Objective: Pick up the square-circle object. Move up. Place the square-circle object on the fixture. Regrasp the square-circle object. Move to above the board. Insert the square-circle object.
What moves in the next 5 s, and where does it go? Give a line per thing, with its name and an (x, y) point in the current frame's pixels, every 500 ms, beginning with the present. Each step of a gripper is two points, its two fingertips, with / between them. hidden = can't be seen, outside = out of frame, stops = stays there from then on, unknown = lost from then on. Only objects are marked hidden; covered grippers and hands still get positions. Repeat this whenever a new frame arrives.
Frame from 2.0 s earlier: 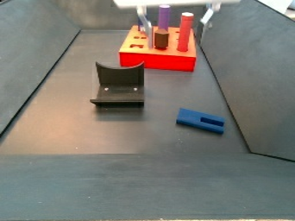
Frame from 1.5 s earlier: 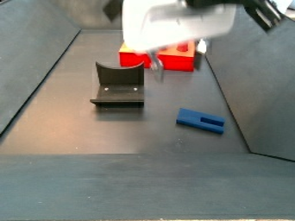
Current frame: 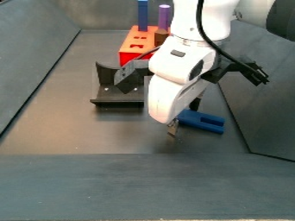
blue two-pronged square-circle object: (201, 121) (201, 122) (201, 123) (201, 120) (201, 111) (205, 100) (208, 89) (208, 77) (198, 58) (188, 39) (166, 30)
gripper: (174, 130)/(192, 110) (181, 123)/(189, 114) (181, 122)/(188, 113) (177, 120)/(184, 111) (179, 109)/(187, 100) (180, 98)/(188, 89) (181, 86)/(190, 78) (184, 74)/(193, 66) (187, 59)/(196, 52) (169, 37)/(182, 33) (145, 22)/(161, 21)

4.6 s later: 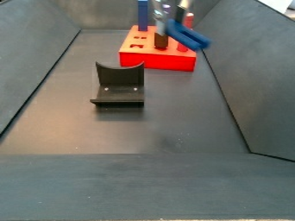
blue two-pronged square-circle object: (186, 35) (162, 28) (137, 21) (125, 25) (118, 31) (120, 34) (122, 58) (121, 77) (119, 80) stops
gripper: (162, 32)/(176, 29) (142, 21)/(158, 20) (129, 18)/(145, 19) (115, 21)/(133, 22) (109, 21)/(127, 21) (110, 19)/(127, 20) (114, 45)/(130, 44) (112, 68)/(127, 68) (106, 69)/(133, 69) (99, 52)/(134, 52) (95, 28)/(133, 28)

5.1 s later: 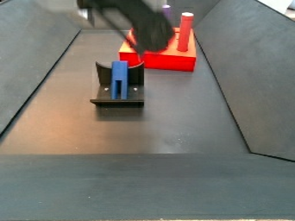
blue two-pronged square-circle object: (119, 80) (119, 80) (119, 80) (119, 80) (119, 80) (119, 80) (119, 80) (119, 80) (119, 80) (118, 77) (113, 68)
gripper: (94, 23)/(133, 22) (97, 6)/(135, 4) (96, 9)/(134, 5) (96, 10)/(135, 5) (96, 9)/(136, 5) (96, 7)/(137, 5) (95, 6)/(137, 4) (102, 37)/(139, 34) (104, 61)/(139, 58) (105, 75)/(138, 72) (107, 67)/(122, 66)

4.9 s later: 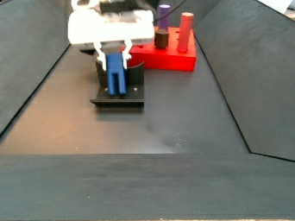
blue two-pronged square-circle object: (116, 74) (100, 44) (84, 13) hidden hidden hidden hidden hidden hidden hidden (177, 1)
gripper: (109, 71)/(124, 70) (94, 44)/(112, 44) (75, 7)/(95, 7) outside outside outside outside outside outside outside outside

